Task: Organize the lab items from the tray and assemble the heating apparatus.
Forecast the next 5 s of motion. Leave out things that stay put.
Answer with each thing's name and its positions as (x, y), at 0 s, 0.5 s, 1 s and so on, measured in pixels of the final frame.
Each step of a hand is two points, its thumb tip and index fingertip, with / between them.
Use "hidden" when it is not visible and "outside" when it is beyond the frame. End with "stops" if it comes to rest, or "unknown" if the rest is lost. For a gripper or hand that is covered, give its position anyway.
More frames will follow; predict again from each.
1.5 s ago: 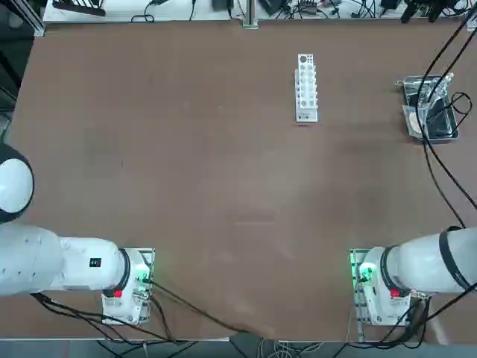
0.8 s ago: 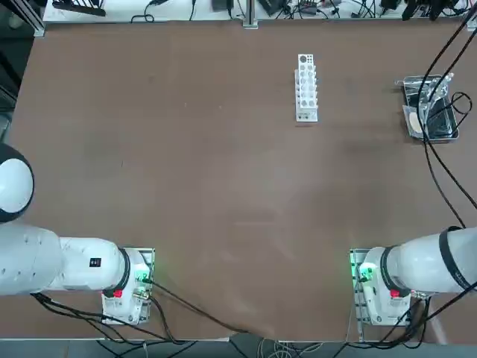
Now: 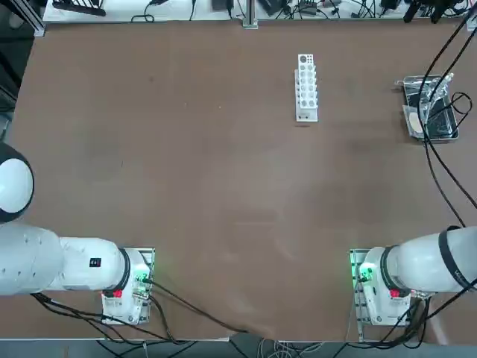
right black robot hand: (405, 21)/(434, 22) (406, 24)/(432, 22) (406, 28)/(430, 22) (407, 31)/(428, 22) (410, 40)/(425, 27) (413, 49)/(423, 31) (414, 57)/(418, 37) (408, 66)/(407, 46) (405, 75)/(402, 56) (401, 81)/(399, 65) (400, 85)/(398, 69)

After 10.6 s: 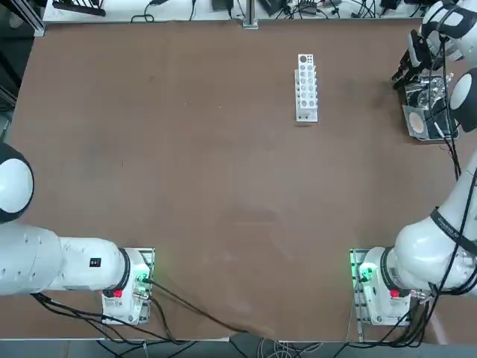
clear glass test tube: (412, 81) (413, 76) (414, 67) (414, 54) (403, 47) (387, 40) (367, 28) (348, 23) (337, 19) (326, 20) (315, 23)
right black robot hand: (395, 87)/(393, 80) (397, 83)/(394, 74) (398, 74)/(396, 65) (398, 59)/(397, 50) (388, 47)/(387, 38) (374, 34)/(374, 26) (359, 16)/(359, 8) (346, 7)/(348, 1) (339, 4)/(341, 0) (328, 4)/(330, 0) (319, 5)/(321, 0)

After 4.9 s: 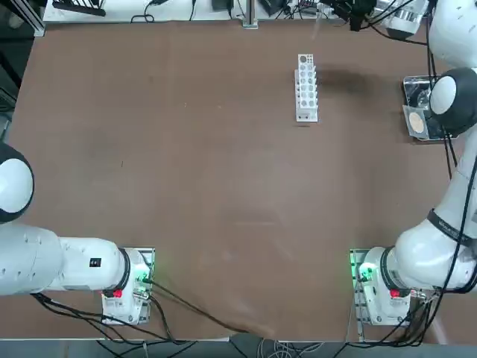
clear glass test tube: (317, 22) (312, 26) (309, 31) (307, 35) (307, 38) (308, 41) (309, 43) (309, 45) (309, 47) (309, 49) (308, 52)
right black robot hand: (320, 4)/(322, 0) (315, 7)/(317, 2) (313, 14)/(315, 7) (310, 20)/(313, 13) (309, 25)/(312, 18) (311, 29)/(312, 20) (311, 32)/(312, 23) (311, 35)/(312, 25) (310, 38)/(311, 27) (309, 40)/(310, 30) (309, 44)/(309, 32)

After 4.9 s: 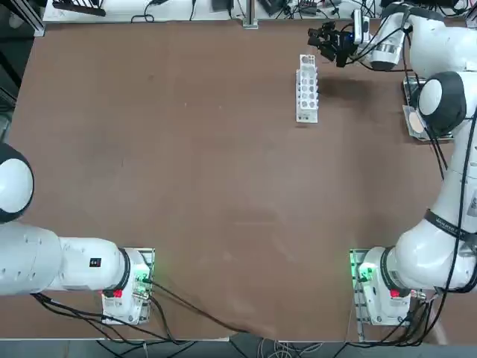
right black robot hand: (309, 42)/(309, 32) (309, 48)/(310, 32) (312, 47)/(313, 28) (339, 27)/(340, 11) (360, 18)/(362, 3) (376, 21)/(381, 3) (392, 25)/(399, 4) (407, 34)/(414, 15) (425, 45)/(431, 29) (441, 60)/(446, 45) (446, 74)/(449, 61)

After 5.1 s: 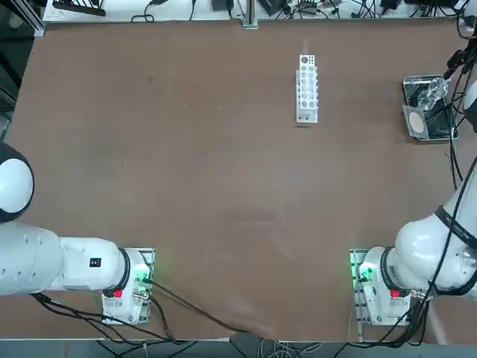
clear glass flask: (434, 92) (434, 92) (434, 92) (434, 92) (434, 92) (434, 92) (435, 85) (434, 67) (415, 65) (395, 62) (374, 88)
right black robot hand: (445, 77)/(449, 64) (441, 81)/(445, 69) (438, 84)/(442, 72) (437, 86)/(440, 73) (437, 86)/(442, 74) (438, 85)/(444, 74) (439, 78)/(445, 68) (435, 61)/(442, 54) (414, 60)/(422, 55) (393, 58)/(403, 56) (372, 83)/(381, 83)

